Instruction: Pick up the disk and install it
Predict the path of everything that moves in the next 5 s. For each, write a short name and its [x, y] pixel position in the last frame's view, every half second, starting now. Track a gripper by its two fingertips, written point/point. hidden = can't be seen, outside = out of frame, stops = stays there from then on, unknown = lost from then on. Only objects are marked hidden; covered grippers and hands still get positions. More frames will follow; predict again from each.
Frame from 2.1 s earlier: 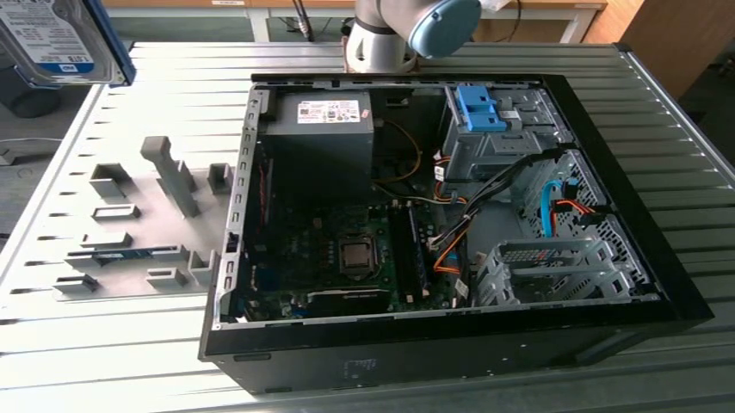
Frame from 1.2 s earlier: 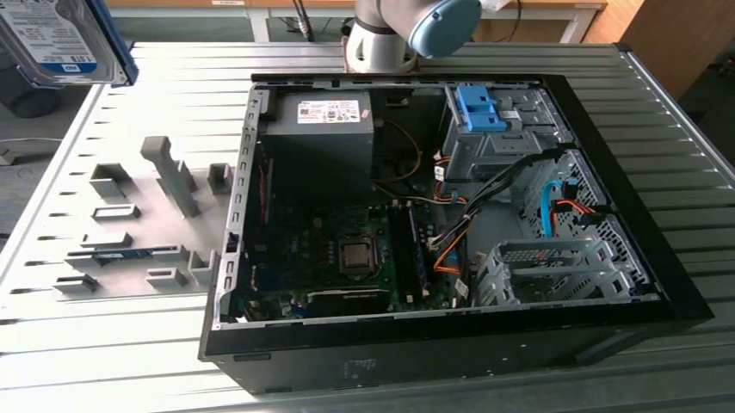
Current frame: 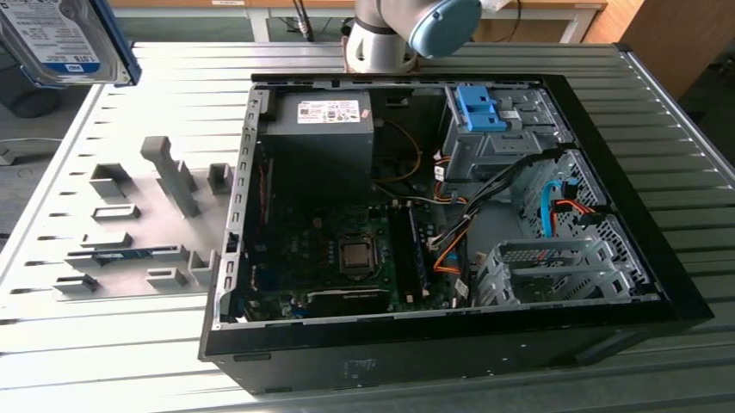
hard drive in blue caddy: [56, 32] [60, 32] [63, 32] [65, 32] [67, 32] [69, 32] [72, 32] [73, 32] [75, 32] stops

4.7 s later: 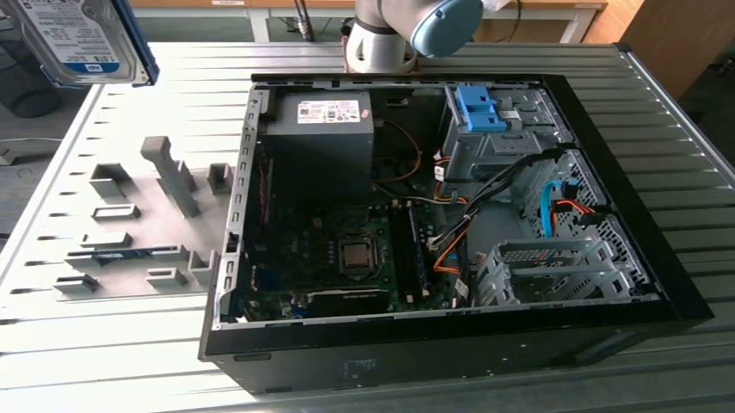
hard drive in blue caddy: [78, 32] [82, 32] [87, 32] [94, 32] [101, 32] [108, 32] [114, 32] [121, 32] [129, 32] stops

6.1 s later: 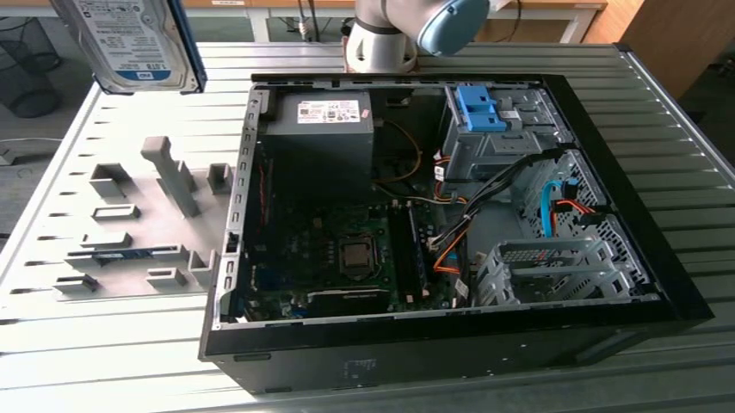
hard drive in blue caddy: [132, 38] [131, 40] [131, 41] [142, 41] [153, 41] [163, 41] [173, 41] [183, 41] [194, 41] [204, 41] [213, 41]

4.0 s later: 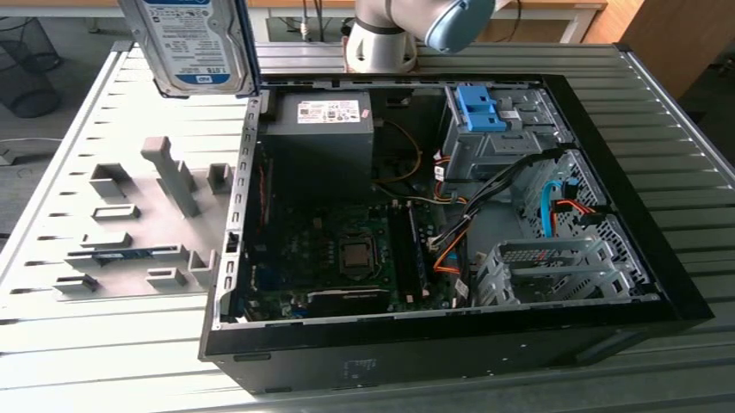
hard drive in blue caddy: [194, 41] [204, 41] [213, 41] [220, 41] [229, 41] [238, 40] [247, 40] [256, 40] [265, 40] [274, 40] [280, 40]

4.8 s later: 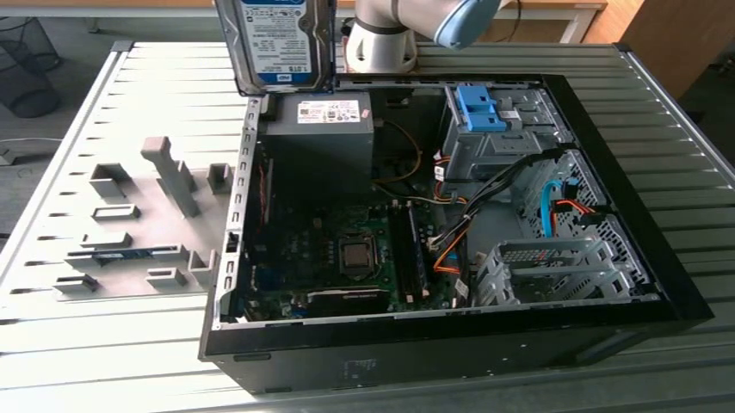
hard drive in blue caddy: [279, 40] [281, 41] [283, 41] [285, 42] [287, 42] [287, 45] [286, 48] [287, 49] [289, 49] stops
gripper: outside outside outside outside outside/[250, 0] outside/[249, 4] outside/[248, 7] outside/[248, 8] outside/[250, 8] outside/[254, 8] outside/[257, 8]

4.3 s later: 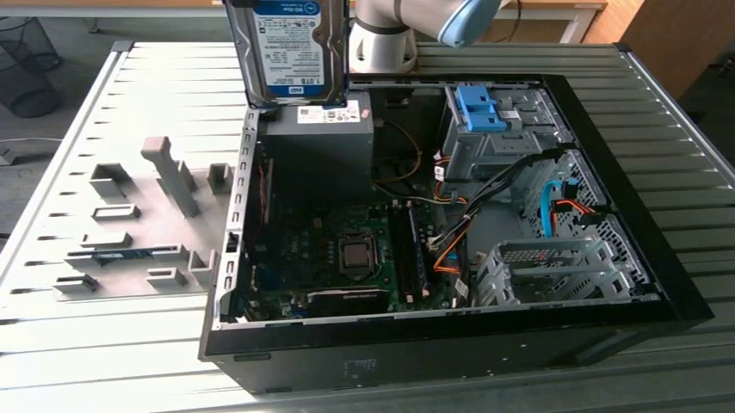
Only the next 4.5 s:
hard drive in blue caddy: [291, 49] [293, 49] [296, 49] [299, 49] [301, 49] [308, 49] [315, 49] [322, 49] stops
gripper: outside/[253, 8] outside/[255, 8] outside/[258, 8] outside/[259, 8] outside/[264, 8] outside/[274, 8] outside/[283, 8] outside/[288, 8] stops

